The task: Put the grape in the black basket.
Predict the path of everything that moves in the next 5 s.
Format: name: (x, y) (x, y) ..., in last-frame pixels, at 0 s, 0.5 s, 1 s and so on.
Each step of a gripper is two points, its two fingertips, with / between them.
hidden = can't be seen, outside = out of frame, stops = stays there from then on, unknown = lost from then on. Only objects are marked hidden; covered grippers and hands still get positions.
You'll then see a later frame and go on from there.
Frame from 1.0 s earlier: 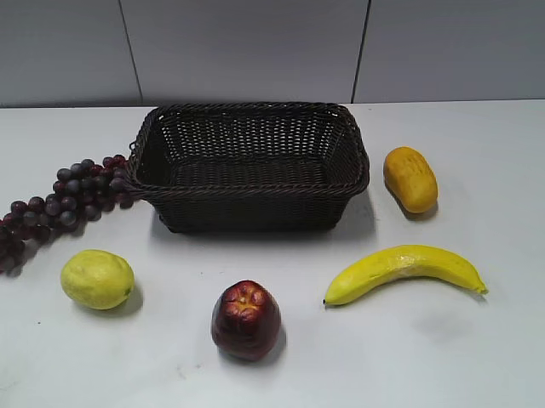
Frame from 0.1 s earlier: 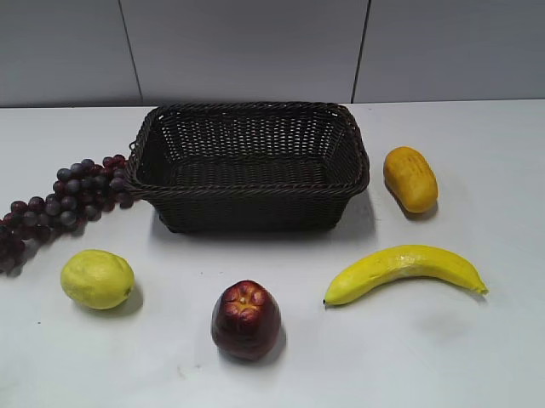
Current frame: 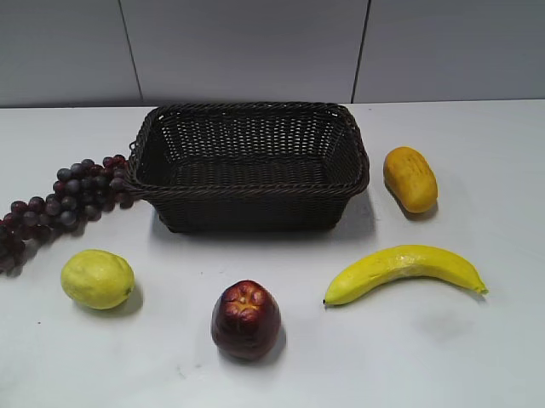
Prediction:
dark purple grape bunch: (65, 206) (65, 206) (65, 206) (65, 206) (64, 206) (55, 193) (40, 27) (165, 9) (215, 110) (240, 165) (245, 170)
robot's left gripper: outside outside outside/(24, 136) (44, 194)/(89, 202) (63, 208)/(85, 212) (52, 180)/(73, 184) outside outside (248, 117)/(254, 120) (235, 125)/(267, 139) (131, 6)/(174, 21)

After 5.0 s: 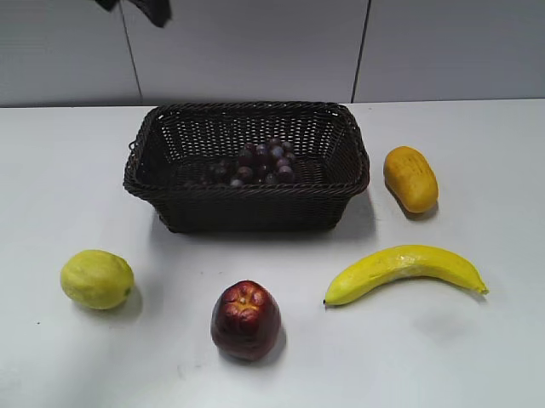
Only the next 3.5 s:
robot's left gripper: outside/(157, 11) outside outside stops

